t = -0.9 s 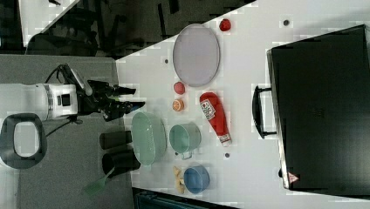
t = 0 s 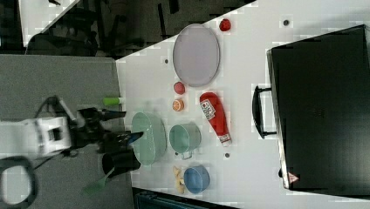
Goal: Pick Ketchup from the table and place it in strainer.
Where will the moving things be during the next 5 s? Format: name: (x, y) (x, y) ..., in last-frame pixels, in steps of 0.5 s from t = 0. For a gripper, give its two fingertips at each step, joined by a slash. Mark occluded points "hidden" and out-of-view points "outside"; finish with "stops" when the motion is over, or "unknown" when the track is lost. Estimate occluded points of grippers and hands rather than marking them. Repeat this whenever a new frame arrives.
red ketchup bottle: (215, 117) (215, 117) (215, 117) (215, 117) (215, 117) (215, 117) (202, 118) (179, 119) (152, 122) (137, 127) (132, 133)
black robot gripper: (126, 114)/(143, 133) (154, 113)/(167, 125) (181, 113)/(190, 116) (207, 114)/(215, 116) (212, 114)/(219, 116) (216, 114)/(223, 116) (204, 114)/(211, 116) (180, 114)/(188, 116) (155, 119)/(163, 120) (140, 125)/(147, 127) (135, 132)/(141, 134)

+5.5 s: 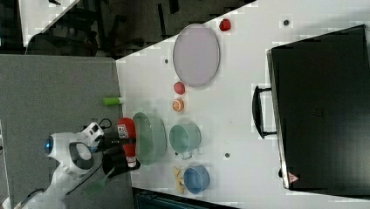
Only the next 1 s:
red ketchup bottle: (128, 140) (138, 139) (148, 137)
black robot gripper: (131, 140)/(136, 141) (136, 139)/(140, 140) (141, 138)/(145, 139)

